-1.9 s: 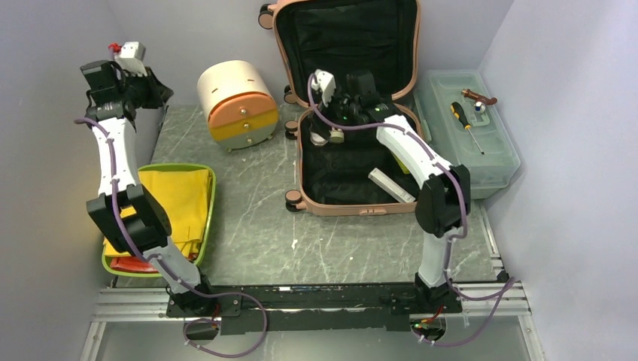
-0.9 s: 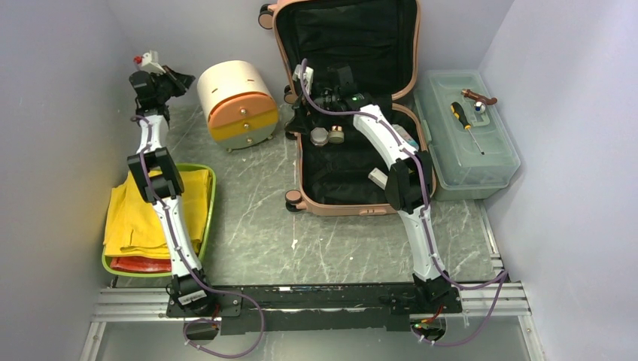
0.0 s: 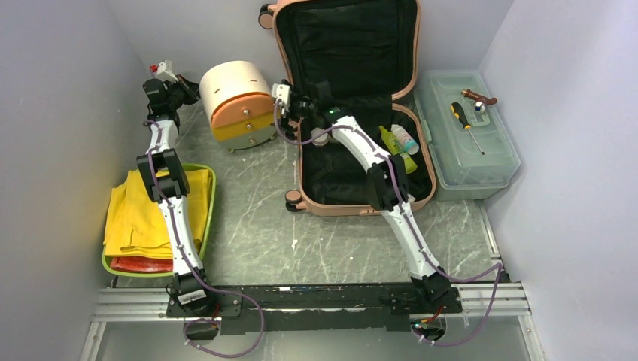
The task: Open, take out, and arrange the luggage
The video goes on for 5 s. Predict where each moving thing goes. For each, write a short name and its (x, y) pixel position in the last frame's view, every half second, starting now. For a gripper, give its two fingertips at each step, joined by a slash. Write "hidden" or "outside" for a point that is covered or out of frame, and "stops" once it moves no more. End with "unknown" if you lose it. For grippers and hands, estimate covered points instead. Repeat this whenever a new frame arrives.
cream round drawer cabinet: (240, 105) (240, 108) (236, 111) (248, 116) (252, 120) (253, 123) (241, 125) (233, 127) (244, 123) (249, 122) (249, 122)
orange drawer: (243, 107) (240, 111) (231, 113) (245, 119) (251, 124) (253, 127) (241, 131) (232, 133) (244, 127) (250, 125) (250, 125)
yellow drawer: (246, 125) (243, 129) (232, 132) (246, 139) (252, 143) (255, 146) (243, 150) (234, 152) (248, 146) (255, 144) (255, 144)
robot's left gripper: (209, 86)/(209, 86) (211, 92)/(211, 92) (216, 102)/(216, 102) (220, 103)/(220, 103) (221, 113)/(221, 113) (220, 117)/(220, 117) (189, 129)/(189, 129) (194, 133)/(194, 133) (206, 135)/(206, 135) (211, 139)/(212, 139) (174, 144)/(192, 137)
robot's right gripper: (270, 126)/(274, 99) (269, 131)/(270, 106) (263, 142)/(263, 117) (277, 119)/(286, 95) (287, 104)/(302, 81) (285, 107)/(299, 84) (269, 120)/(282, 96) (276, 124)/(289, 99) (279, 141)/(289, 117) (263, 155)/(278, 136) (244, 149)/(264, 138)

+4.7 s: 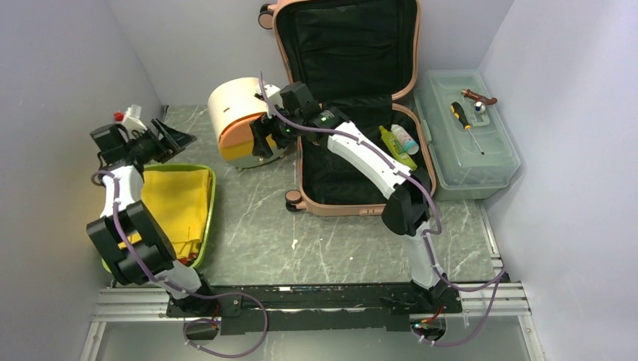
orange drawer: (250, 125) (250, 125) (250, 125) (250, 125) (250, 125) (251, 127) (254, 134) (257, 139) stops
robot's left gripper: (185, 145)/(196, 136) (167, 147)/(187, 141) (167, 152)/(186, 145) (167, 152)/(186, 146) (167, 153)/(186, 146) stops
robot's right gripper: (253, 154)/(271, 139) (243, 143)/(262, 135) (246, 135)/(259, 131) (249, 138)/(258, 136) (248, 135)/(258, 132) (251, 134)/(256, 132) (256, 144)/(261, 143) (260, 155)/(264, 153) (253, 170)/(275, 155) (291, 149)/(307, 123) (327, 124)/(348, 112)

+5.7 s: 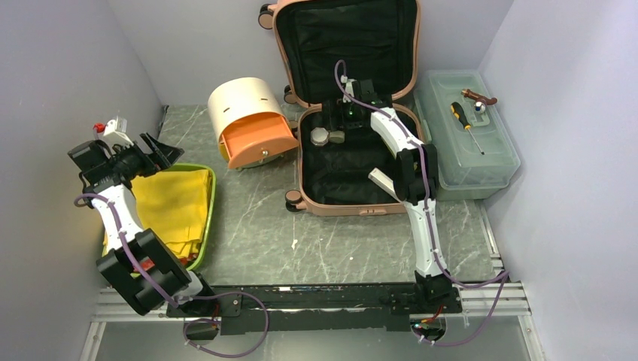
long white box: (392, 186) (392, 186) (392, 186) (392, 186) (392, 186) (392, 187) (391, 189) (360, 153) (323, 109) (297, 118) (272, 128)
small gold-lidded jar: (337, 135) (340, 139) (344, 143) (346, 151) (348, 160) (350, 166) stops
robot's right gripper: (328, 129)/(349, 127) (329, 134)/(346, 133) (336, 142)/(348, 139) (339, 166)/(352, 158) (337, 158)/(354, 144) (366, 169)/(381, 151) (385, 204)/(397, 190) (392, 172)/(396, 168) (316, 112)/(319, 106) (277, 123)/(279, 117) (260, 132)/(261, 123)

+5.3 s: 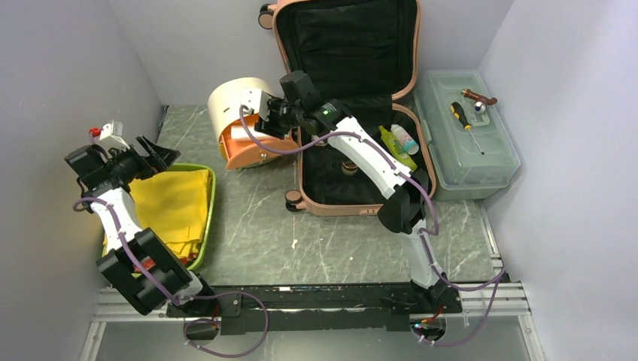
robot's right gripper: (261, 132)/(263, 115) (269, 129)/(275, 105) (374, 109)/(390, 92) (394, 138)/(407, 123) (399, 145)/(409, 133) (400, 143)/(405, 137) (373, 123)/(380, 113) (304, 109)/(309, 96) (260, 131)/(261, 118) (257, 128)/(257, 115) (255, 132)/(255, 110)

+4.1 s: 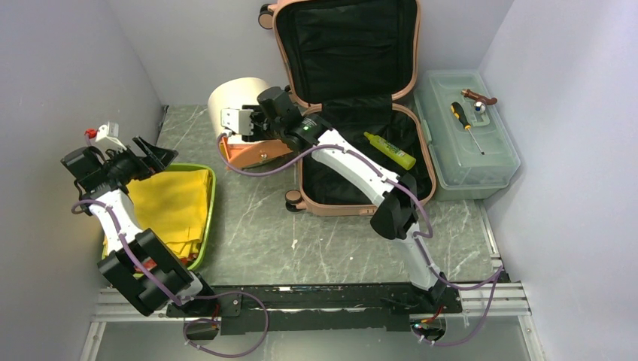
orange drawer: (258, 142) (258, 142) (258, 142) (258, 142) (258, 142) (256, 138) (253, 133) (251, 128) (249, 123) (247, 118) (246, 116)
robot's right gripper: (259, 127)/(259, 113) (256, 129)/(256, 116) (255, 132)/(255, 110) (259, 130)/(259, 106) (276, 135)/(276, 107) (273, 157)/(273, 133) (262, 144)/(265, 121) (259, 127)/(265, 105) (256, 122)/(261, 101) (251, 116)/(257, 97) (249, 111)/(255, 93)

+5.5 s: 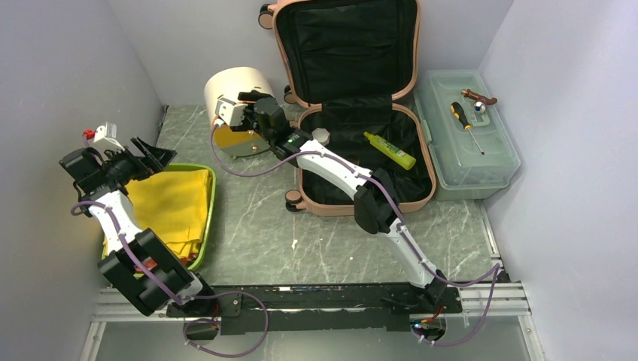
robot's right gripper: (248, 109)/(253, 92) (253, 121)/(261, 104) (253, 132)/(264, 122) (255, 139)/(265, 134) (249, 138)/(260, 132) (249, 142)/(259, 137) (247, 136)/(257, 131) (251, 133)/(256, 132) (256, 139)/(260, 137) (266, 152)/(270, 150) (261, 162)/(283, 147)

